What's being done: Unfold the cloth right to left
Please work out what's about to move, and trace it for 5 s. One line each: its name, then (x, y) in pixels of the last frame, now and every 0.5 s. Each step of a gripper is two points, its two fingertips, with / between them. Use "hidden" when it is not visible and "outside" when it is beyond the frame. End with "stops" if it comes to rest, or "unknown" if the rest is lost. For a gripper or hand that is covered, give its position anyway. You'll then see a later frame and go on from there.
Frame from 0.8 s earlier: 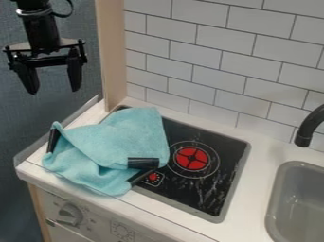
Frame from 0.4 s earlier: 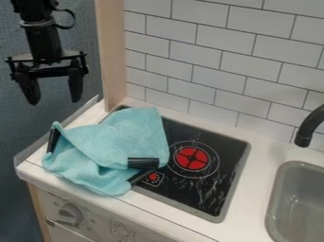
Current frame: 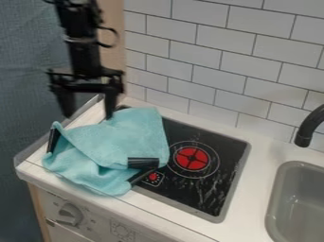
light blue cloth with black taped corners: (109, 150) (109, 150) (109, 150) (109, 151) (110, 152) (110, 153) (107, 150) (105, 147) (103, 144) (101, 144) (100, 146)
black robot gripper: (68, 117)/(108, 119) (104, 135)/(141, 148) (127, 151)/(161, 171) (134, 161)/(162, 181) (141, 167)/(154, 178) (139, 164)/(147, 172) (110, 137)/(119, 143) (82, 110)/(91, 113) (74, 100)/(83, 103) (69, 100)/(78, 103) (61, 102)/(79, 107)

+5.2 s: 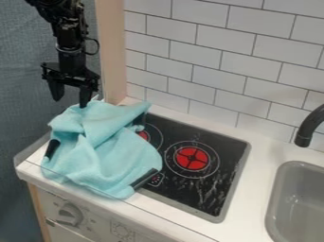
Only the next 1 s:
black robot gripper: (57, 101)/(83, 108) (57, 98)/(85, 104) (57, 95)/(88, 101)

